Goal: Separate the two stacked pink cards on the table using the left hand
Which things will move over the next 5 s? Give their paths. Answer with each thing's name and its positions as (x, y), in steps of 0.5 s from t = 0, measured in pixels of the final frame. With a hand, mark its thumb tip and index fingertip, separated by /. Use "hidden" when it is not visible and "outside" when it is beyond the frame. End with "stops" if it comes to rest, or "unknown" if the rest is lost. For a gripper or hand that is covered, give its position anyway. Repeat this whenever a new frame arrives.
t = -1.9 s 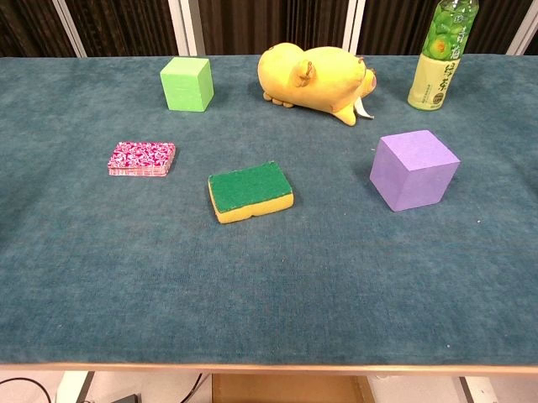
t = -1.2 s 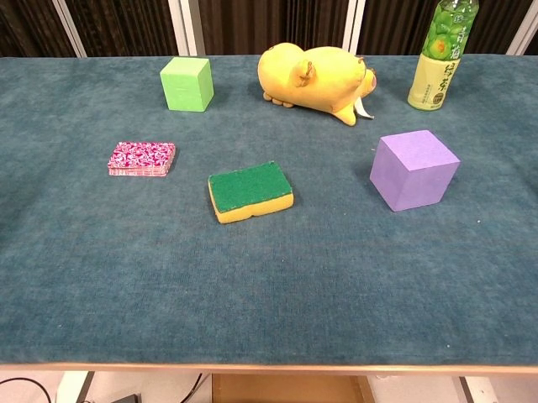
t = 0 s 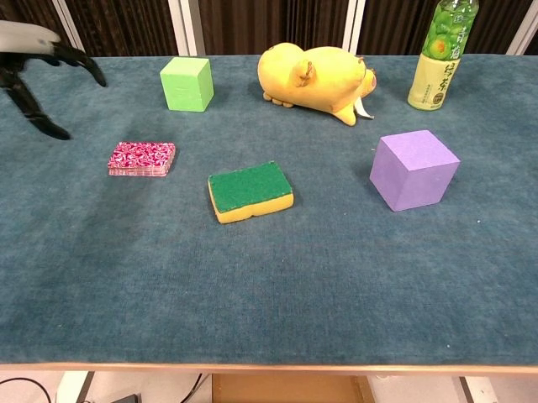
pink patterned card packet: (141, 156) (141, 156) (141, 156) (141, 156) (142, 156) (141, 155) (138, 152) (140, 147) (161, 128) (204, 118) (225, 133)
left robot hand: (69, 138)/(106, 86) (123, 163)/(153, 126) (138, 171)/(163, 140) (138, 171)/(158, 142) (138, 172)/(157, 143) (137, 172)/(155, 143) (133, 167)/(152, 139) (135, 162)/(154, 134) (156, 142)/(173, 115) (202, 133)/(216, 106) (221, 147)/(236, 120)

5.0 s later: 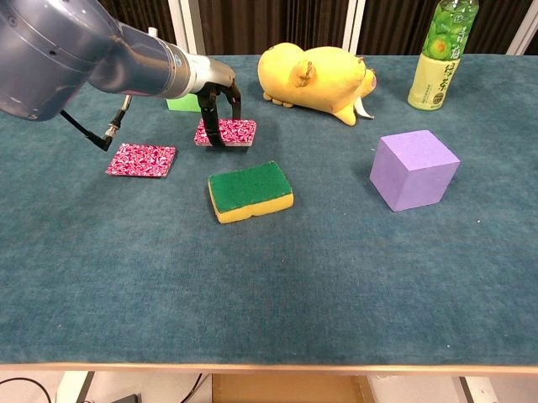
pink patterned card packet: (225, 133) (223, 144) stops
left robot hand: (221, 147)/(236, 120) (219, 153)/(234, 130) (218, 147)/(235, 119) (195, 120)/(217, 92) (120, 149)/(148, 114) (119, 177)/(147, 138) (129, 178)/(155, 140) (134, 180)/(158, 144) (134, 181)/(156, 147) stops

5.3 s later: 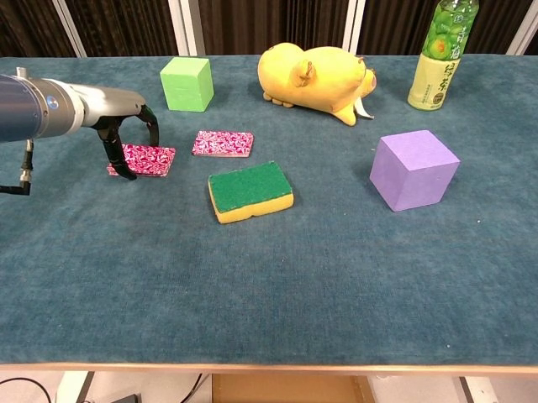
pink patterned card packet: (141, 160) (141, 160) (141, 160) (141, 159) (140, 158) (138, 156) (136, 152) (123, 159) (122, 183) (148, 192) (160, 196)
left robot hand: (135, 178)/(154, 148) (136, 176)/(153, 148) (136, 176)/(153, 148) (137, 176)/(154, 147) (137, 175)/(154, 146) (136, 172)/(153, 144) (133, 168)/(151, 141) (120, 176)/(142, 147) (117, 200)/(143, 168) (140, 209)/(167, 177) (145, 215)/(175, 178)

